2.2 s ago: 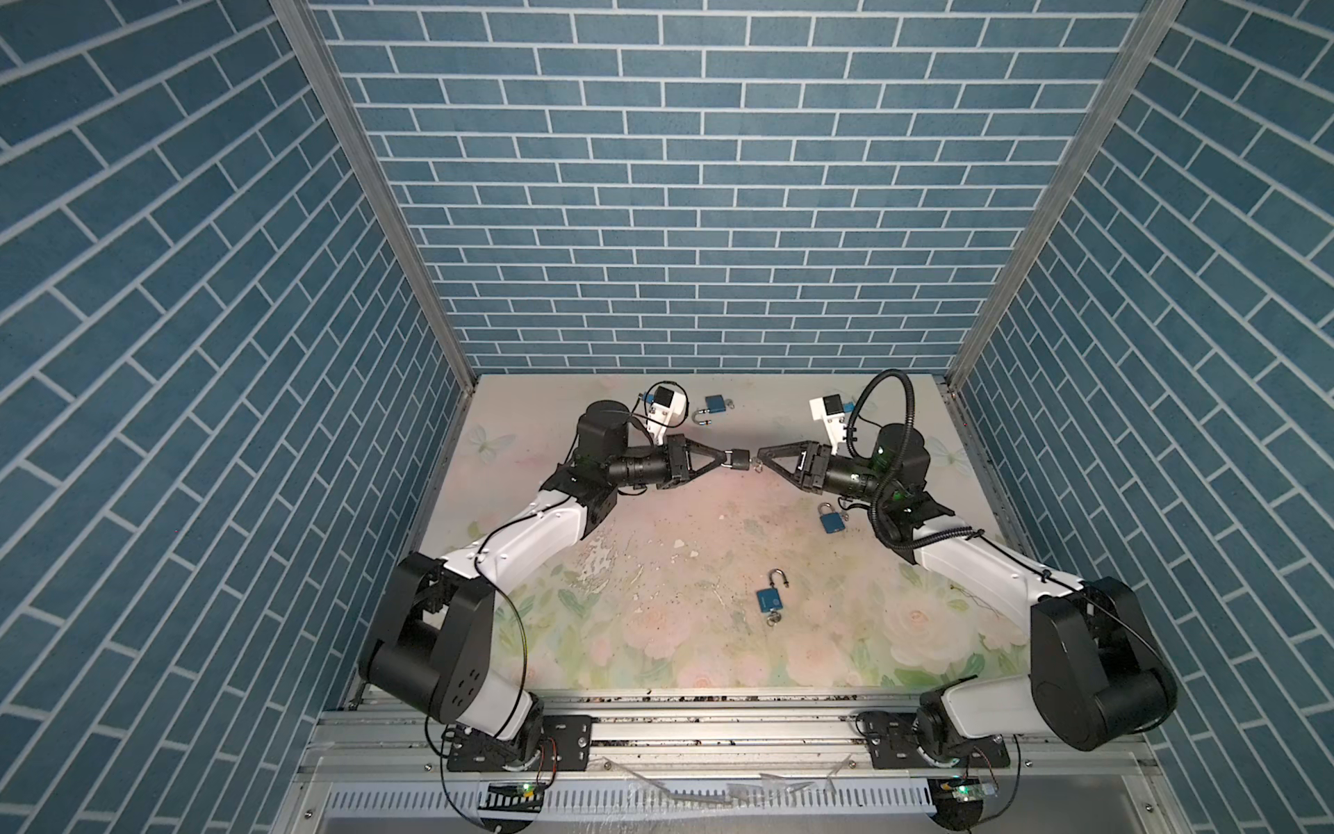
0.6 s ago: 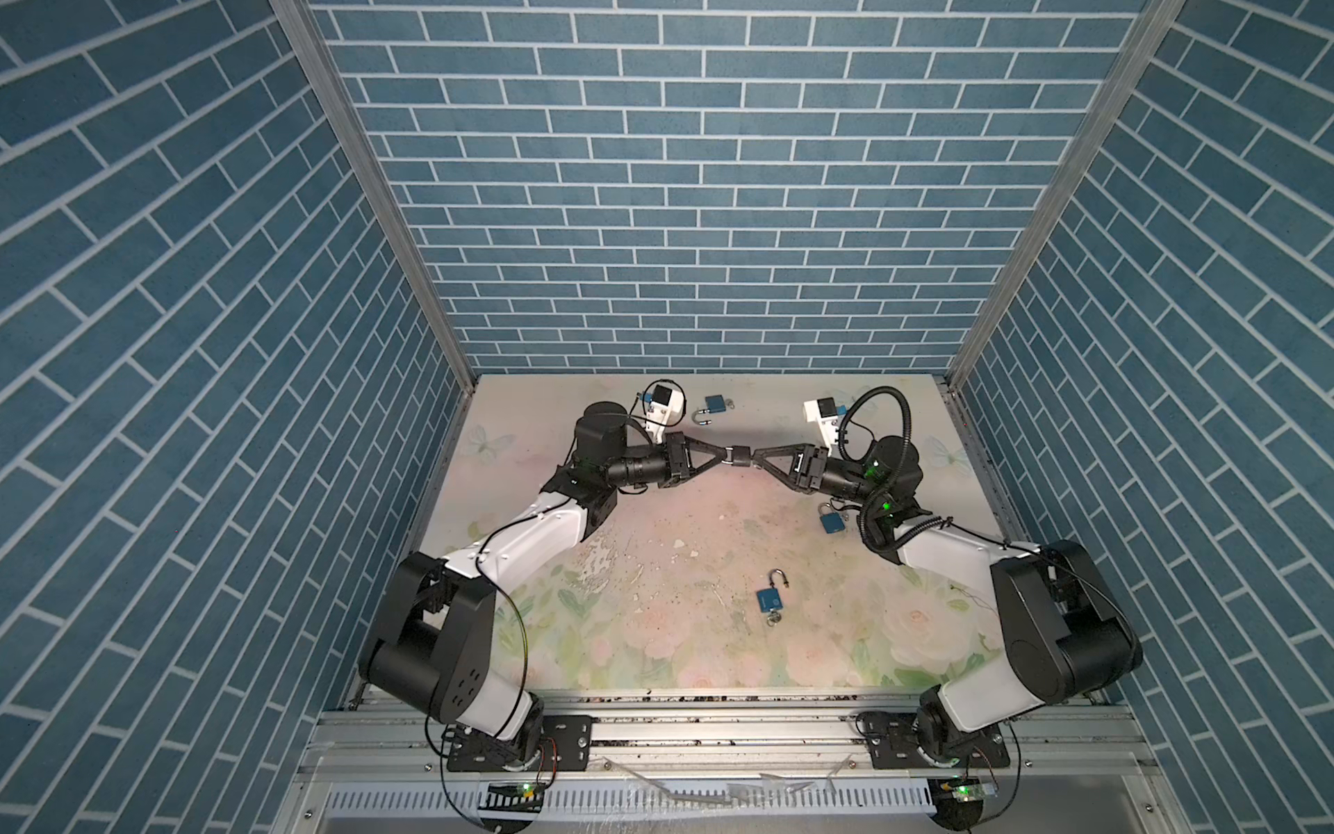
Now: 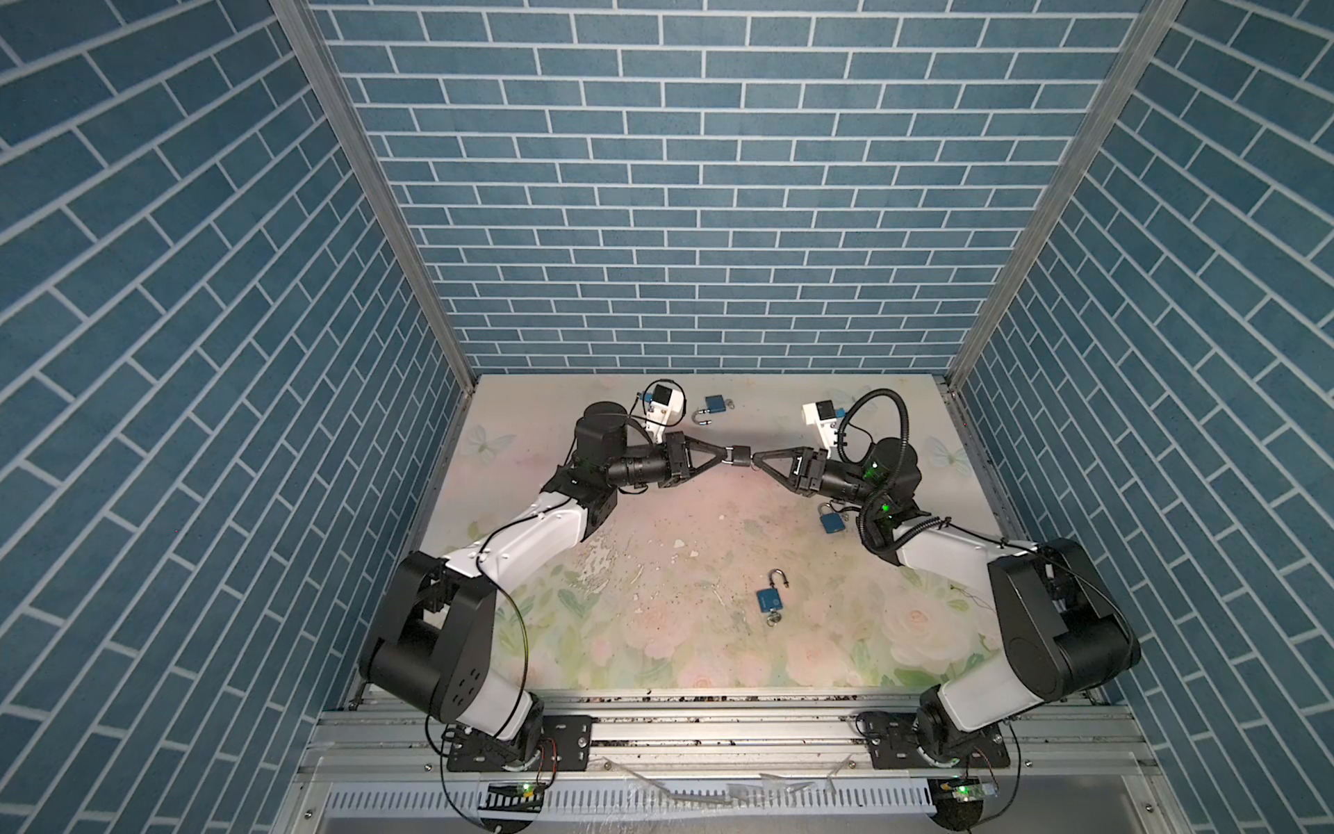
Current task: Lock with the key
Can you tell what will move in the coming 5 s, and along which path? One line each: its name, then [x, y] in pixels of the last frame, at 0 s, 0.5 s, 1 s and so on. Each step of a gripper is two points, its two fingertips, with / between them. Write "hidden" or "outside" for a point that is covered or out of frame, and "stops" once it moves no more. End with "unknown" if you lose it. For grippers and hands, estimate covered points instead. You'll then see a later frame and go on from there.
small black padlock: [738, 455] [738, 459] [738, 467] [730, 459] [728, 483] [757, 511] [766, 523] [771, 530] stops
small silver key: [755, 457] [755, 461] [755, 471] [769, 484] [799, 517] [818, 547] [823, 555] [823, 557] [822, 551] [821, 545] [819, 539]
robot's left gripper: [724, 453]/[725, 452] [723, 456]/[724, 455] [723, 464]/[724, 463] [717, 455]/[718, 454] [717, 473]/[718, 473] [757, 505]/[759, 505] [764, 512]/[765, 512] stops
robot's right gripper: [753, 458]/[753, 459] [753, 462]/[753, 462] [757, 472]/[757, 472] [776, 485]/[776, 486] [811, 516]/[811, 517] [825, 552]/[826, 553] [831, 559]/[833, 560] [831, 560]/[832, 561] [830, 553]/[832, 554] stops

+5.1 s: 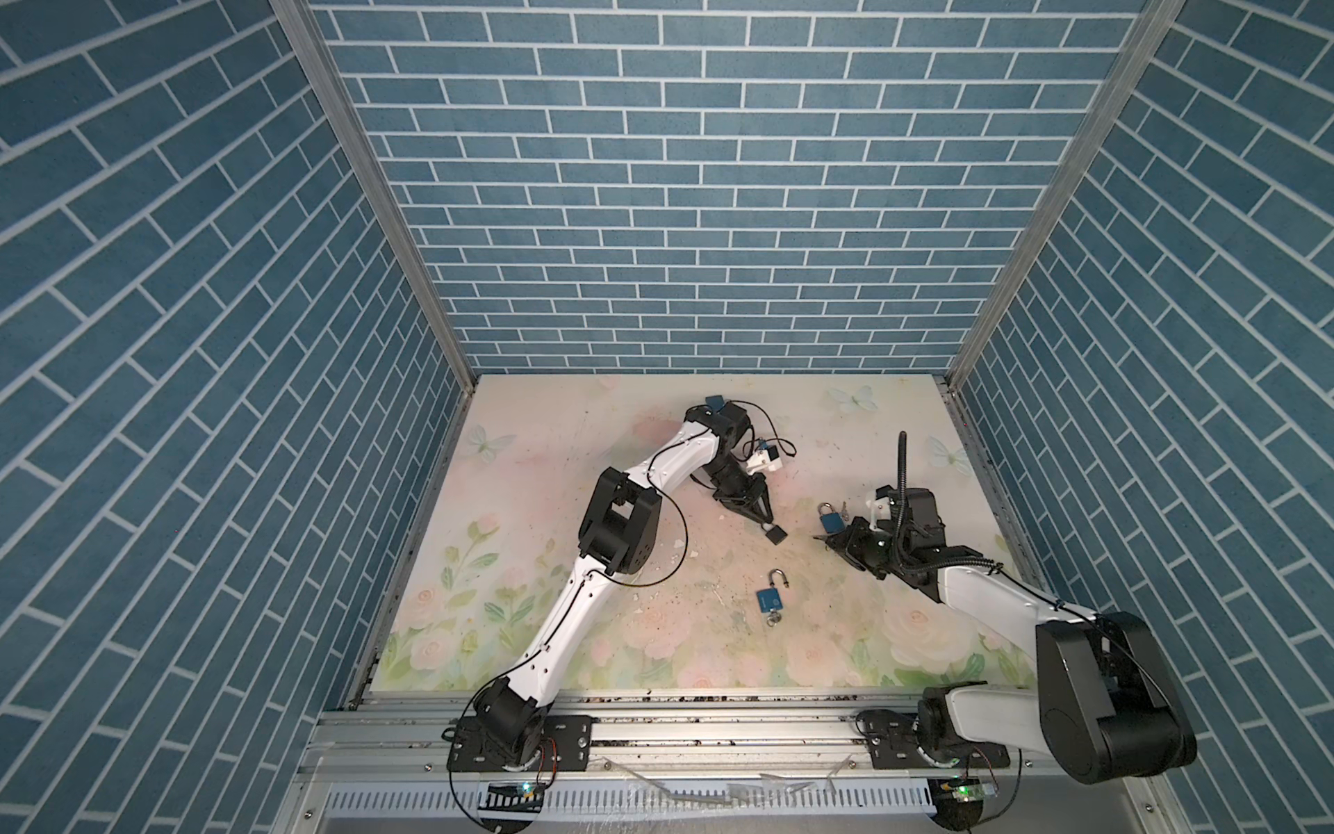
small silver key: [819, 538] [815, 524] [798, 519] [789, 517] stops
robot's left gripper: [762, 519]/[770, 520] [734, 482]/[747, 483] [681, 468]/[699, 468] [640, 495]/[664, 492] [643, 496]/[667, 492] [649, 495]/[673, 491] [649, 497]/[674, 493] [635, 495]/[680, 489] [654, 467]/[702, 462] [673, 439]/[713, 434] [698, 415]/[733, 408]
robot's right gripper: [828, 541]/[829, 542] [821, 524]/[822, 524] [802, 519]/[803, 520] [791, 520]/[793, 521] [789, 517]/[790, 518] [789, 521]/[792, 523] [786, 523]/[796, 528] [794, 522]/[812, 528] [787, 476]/[833, 481] [782, 467]/[827, 469] [775, 464]/[818, 466]

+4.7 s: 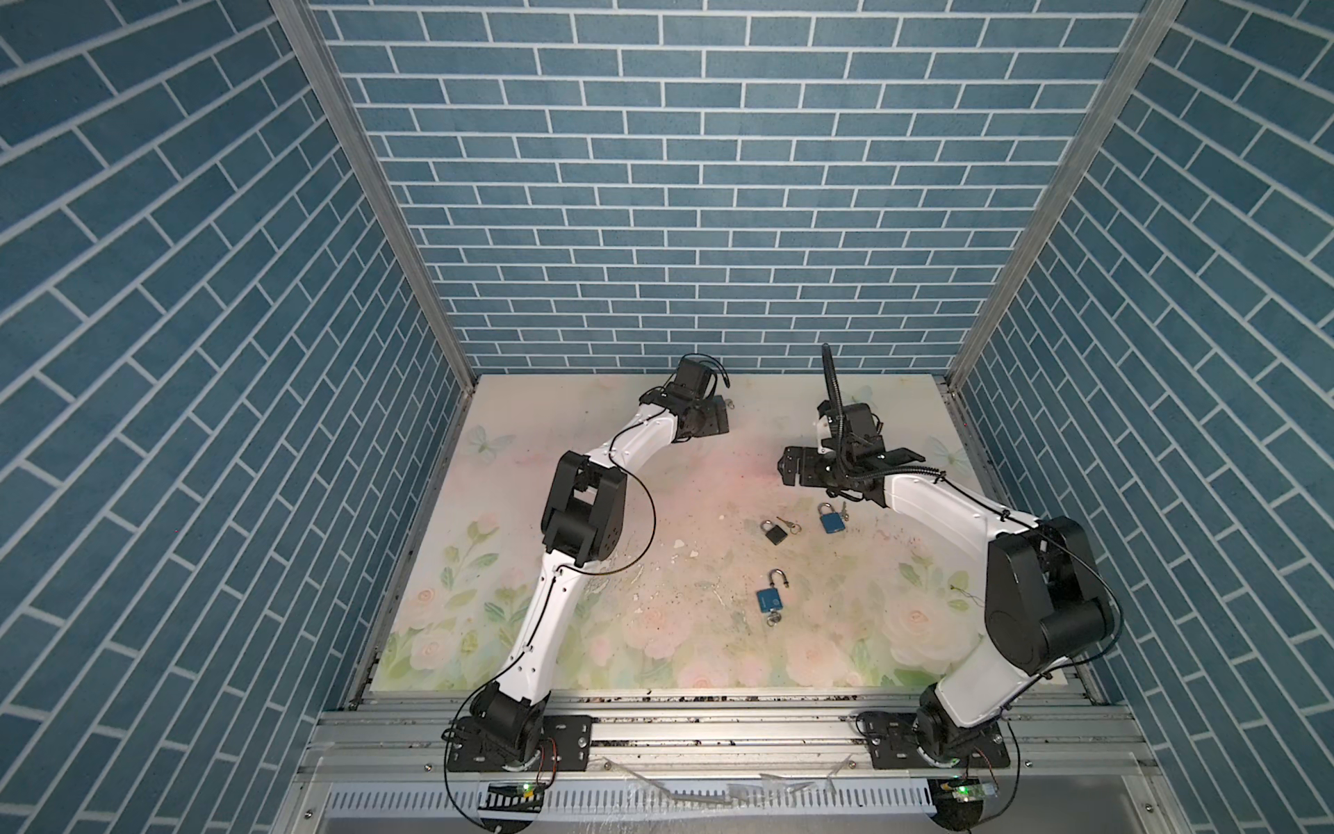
robot's left gripper: [683, 426]/[721, 420] [701, 414]/[736, 406] [700, 414]/[736, 406] [688, 428]/[725, 421] [662, 464]/[701, 459] [639, 509]/[680, 502] [611, 548]/[656, 541] [602, 529]/[648, 526] [603, 520]/[649, 525] [601, 518]/[642, 529] [602, 516]/[638, 535]
robot's right gripper: [779, 466]/[823, 468] [773, 468]/[815, 470] [769, 470]/[811, 472] [769, 472]/[810, 474] [773, 480]/[815, 482] [778, 487]/[821, 488] [787, 504]/[831, 505] [790, 507]/[834, 507] stops

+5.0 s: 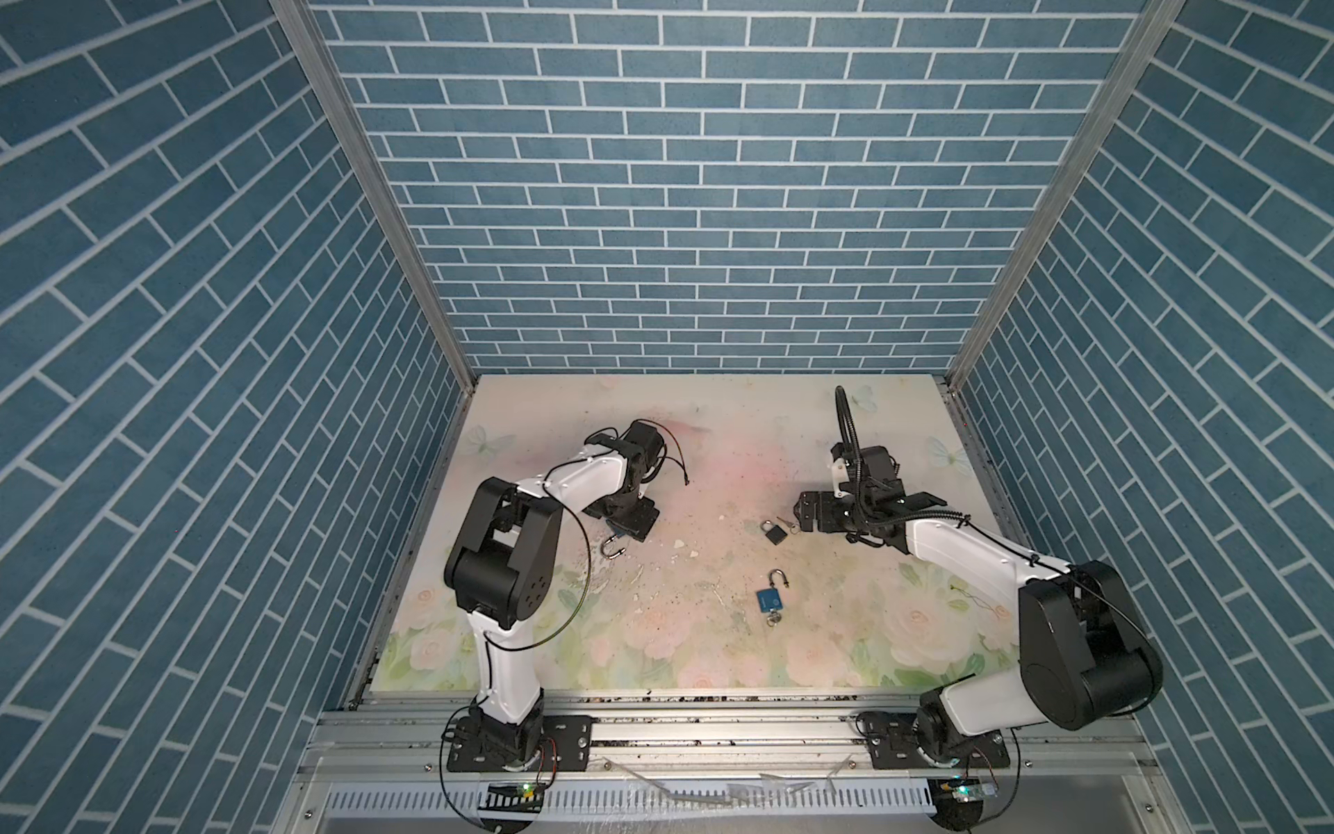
blue padlock: [617, 536] [617, 536] [617, 536] [619, 533] [621, 530] [639, 520] [675, 505] hidden hidden hidden hidden
robot's left gripper: [602, 516]/[638, 535] [600, 520]/[633, 539] [599, 521]/[628, 538] [604, 519]/[628, 536] [609, 522]/[626, 534] [621, 512]/[637, 526] [688, 487]/[700, 507] [723, 477]/[733, 501] [737, 490]/[746, 515] [750, 486]/[759, 512] [754, 490]/[762, 516]
robot's right gripper: [796, 510]/[841, 510] [796, 510]/[841, 510] [799, 510]/[845, 510] [801, 506]/[847, 507] [807, 512]/[854, 513] [818, 510]/[864, 514] [841, 510]/[882, 527] [836, 492]/[859, 513] [828, 476]/[845, 499] [802, 473]/[816, 493] [783, 482]/[796, 496]

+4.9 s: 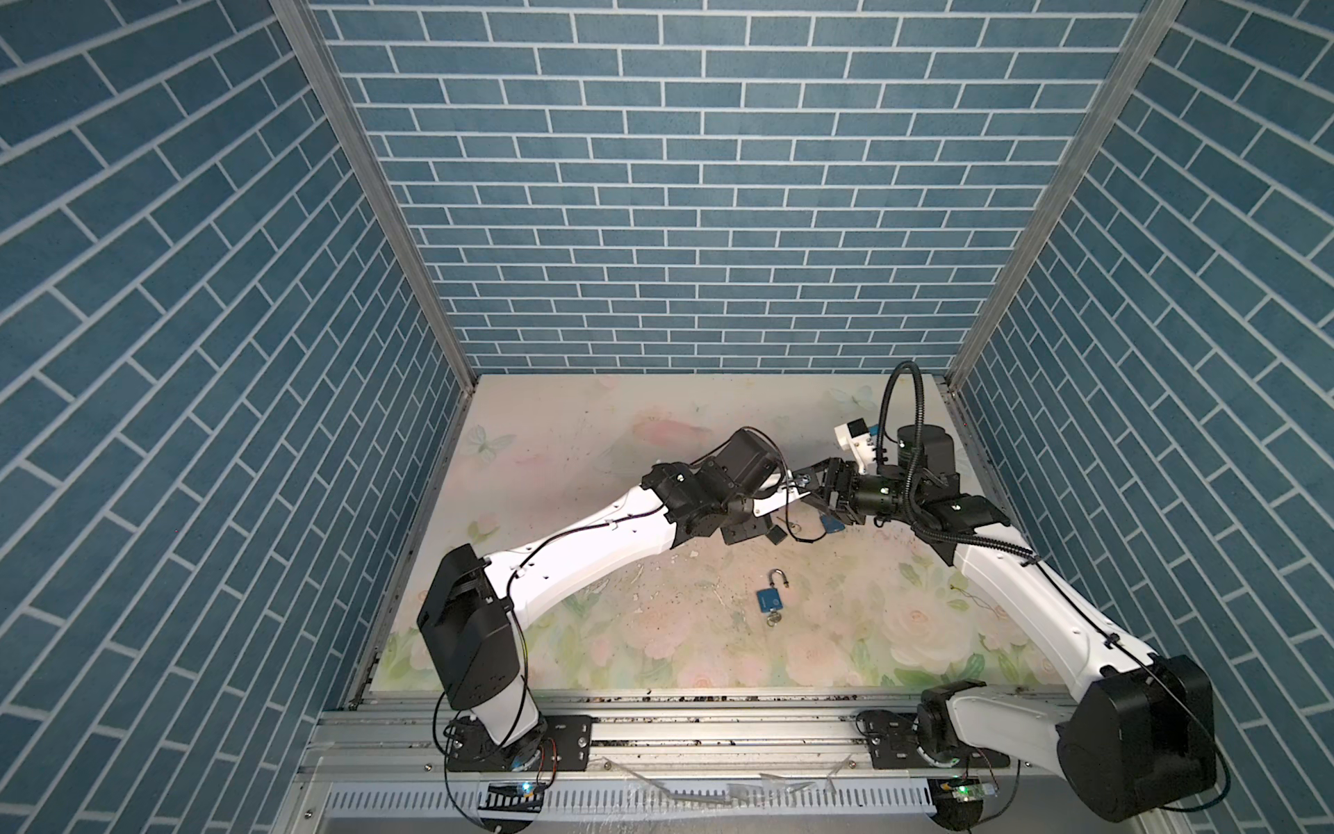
robot's left gripper: [753, 489]/[762, 516] [756, 490]/[765, 517] [750, 492]/[758, 518] [759, 482]/[768, 508] [765, 478]/[775, 505] [769, 480]/[779, 506] [770, 480]/[781, 506] [771, 479]/[782, 505] [770, 479]/[781, 505] [770, 460]/[790, 502] [705, 449]/[756, 480]
robot's right gripper: [785, 481]/[799, 495] [775, 487]/[786, 497] [770, 490]/[781, 498] [782, 489]/[792, 495] [783, 489]/[792, 495] [783, 483]/[789, 487] [781, 487]/[786, 491] [781, 485]/[785, 488] [780, 485]/[782, 487] [783, 480]/[786, 482] [802, 461]/[804, 463]

